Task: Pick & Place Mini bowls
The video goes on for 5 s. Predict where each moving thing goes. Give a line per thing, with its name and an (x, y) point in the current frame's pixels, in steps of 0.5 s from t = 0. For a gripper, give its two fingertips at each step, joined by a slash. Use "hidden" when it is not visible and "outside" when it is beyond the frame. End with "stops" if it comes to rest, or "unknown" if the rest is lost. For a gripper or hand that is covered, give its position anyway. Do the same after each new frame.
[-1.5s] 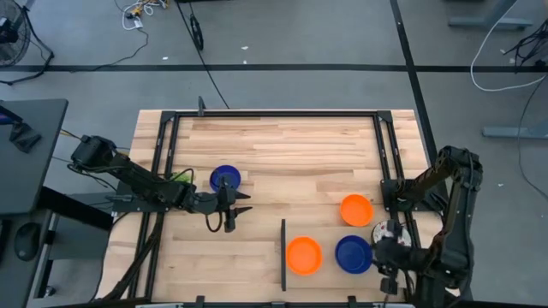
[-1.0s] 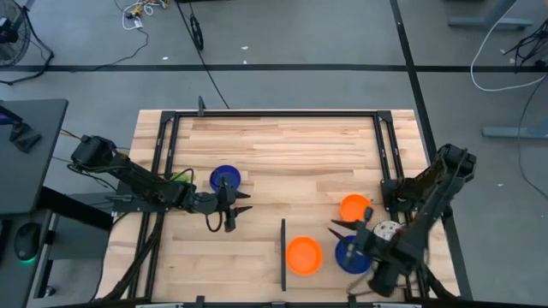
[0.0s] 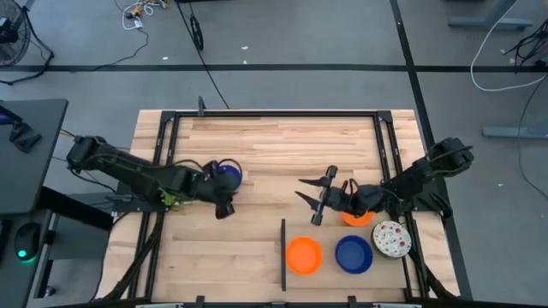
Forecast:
blue mini bowl: (225, 179) (226, 179) (227, 179) (231, 178) (249, 178) (270, 177) (274, 177) (278, 178) (280, 174) (310, 192) (327, 210)
robot's left gripper: (234, 183)/(238, 192) (230, 188)/(230, 197) (231, 191)/(231, 200) (232, 194)/(232, 197) (246, 194)/(246, 194) (264, 190)/(264, 190) (267, 190)/(267, 191) (269, 190)/(268, 190) (273, 182)/(272, 186) (267, 172)/(266, 183) (265, 180)/(264, 191)
robot's right gripper: (295, 190)/(299, 179) (298, 191)/(301, 181) (299, 198)/(301, 188) (298, 199)/(301, 188) (297, 199)/(297, 191) (289, 199)/(286, 186) (283, 196)/(277, 184) (283, 197)/(280, 190) (284, 195)/(283, 194) (305, 208)/(305, 208) (362, 258)/(362, 258)

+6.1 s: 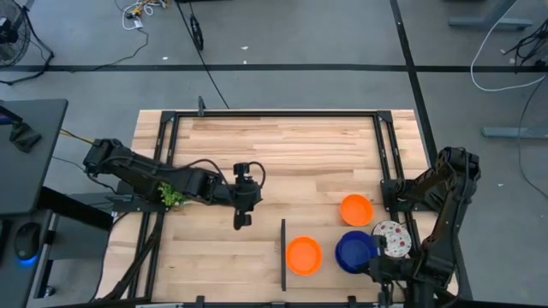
orange mini bowl: (356, 210) (356, 210) (356, 210) (356, 210) (356, 210) (356, 210) (356, 210) (353, 213) (338, 228) (323, 243) (315, 263)
robot's left gripper: (262, 188)/(262, 198) (262, 190)/(262, 201) (262, 190)/(262, 201) (262, 191)/(262, 202) (257, 203)/(256, 213) (256, 193)/(257, 203) (253, 197)/(254, 206) (253, 200)/(254, 209) (253, 200)/(254, 209) (253, 198)/(255, 207) (256, 196)/(257, 204)
robot's right gripper: (355, 269)/(355, 269) (353, 271)/(353, 270) (353, 277)/(352, 267) (354, 272)/(354, 271) (339, 254)/(339, 253) (321, 206)/(322, 204) (333, 205)/(343, 197) (335, 213)/(342, 208) (329, 207)/(329, 207) (330, 246)/(330, 245) (330, 271)/(330, 271)

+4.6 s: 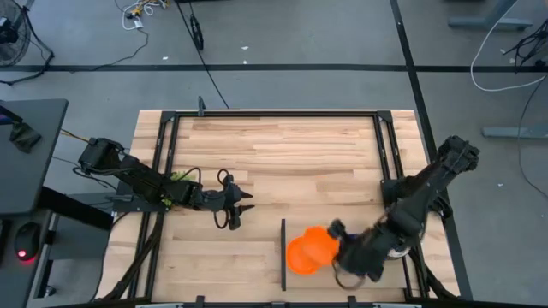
orange mini bowl: (320, 246) (313, 261) (306, 255) stops
robot's left gripper: (253, 197)/(255, 206) (256, 195)/(258, 204) (256, 194)/(258, 203) (256, 194)/(258, 203) (256, 194)/(258, 203) (256, 195)/(258, 203) (256, 196)/(258, 205) (257, 198)/(258, 207) (257, 197)/(258, 206) (256, 196)/(258, 205) (241, 176)/(243, 185)
robot's right gripper: (334, 258)/(334, 258) (329, 267)/(329, 267) (322, 260)/(322, 260) (322, 259)/(321, 259) (323, 260)/(322, 260) (320, 264)/(314, 260) (324, 270)/(320, 267) (331, 225)/(331, 225) (350, 184)/(350, 184) (344, 184)/(344, 184) (338, 184)/(338, 184)

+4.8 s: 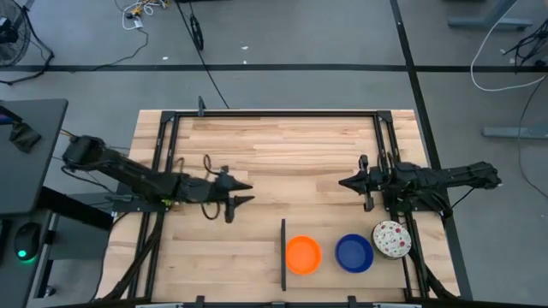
robot's left gripper: (254, 188)/(256, 197) (220, 166)/(222, 175) (209, 169)/(209, 179) (213, 177)/(212, 187) (214, 178)/(213, 187) (214, 182)/(214, 182) stops

